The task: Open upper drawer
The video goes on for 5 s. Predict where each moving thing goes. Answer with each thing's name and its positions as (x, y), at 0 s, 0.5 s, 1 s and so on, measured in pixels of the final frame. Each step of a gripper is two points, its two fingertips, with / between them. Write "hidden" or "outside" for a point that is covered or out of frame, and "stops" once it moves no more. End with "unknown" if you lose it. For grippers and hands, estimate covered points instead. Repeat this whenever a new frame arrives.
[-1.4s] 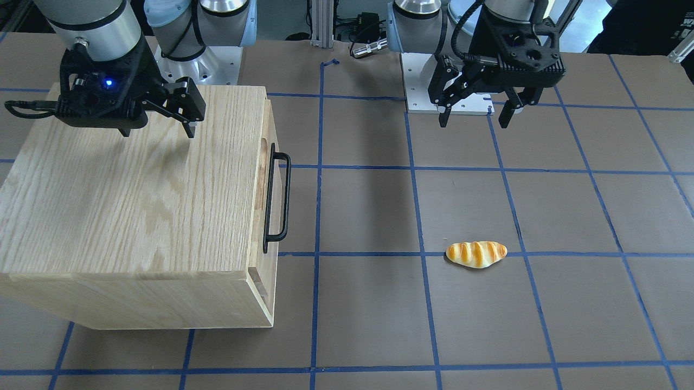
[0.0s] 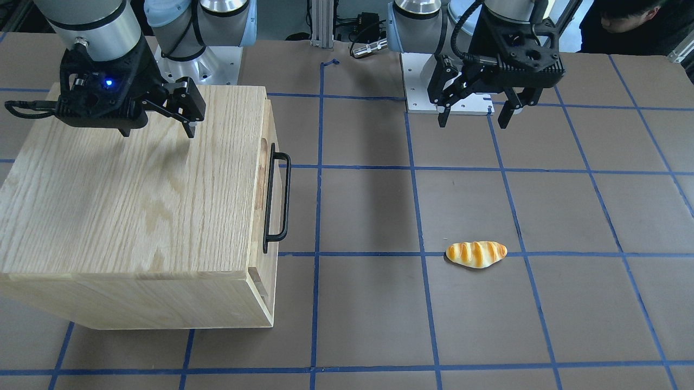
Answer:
wooden upper drawer with black handle: (206, 200) (206, 200) (206, 200) (206, 200) (213, 200) (251, 200) (289, 200) (314, 200) (323, 200) stops
robot's left gripper: (502, 120)/(443, 122) (457, 142)/(404, 140) (375, 173)/(325, 165) (336, 194)/(289, 183) (333, 206)/(289, 196) (363, 212)/(318, 206) (413, 210)/(369, 208) (453, 201)/(409, 204) (477, 152)/(427, 155) (506, 106)/(451, 112) (526, 137)/(467, 144)

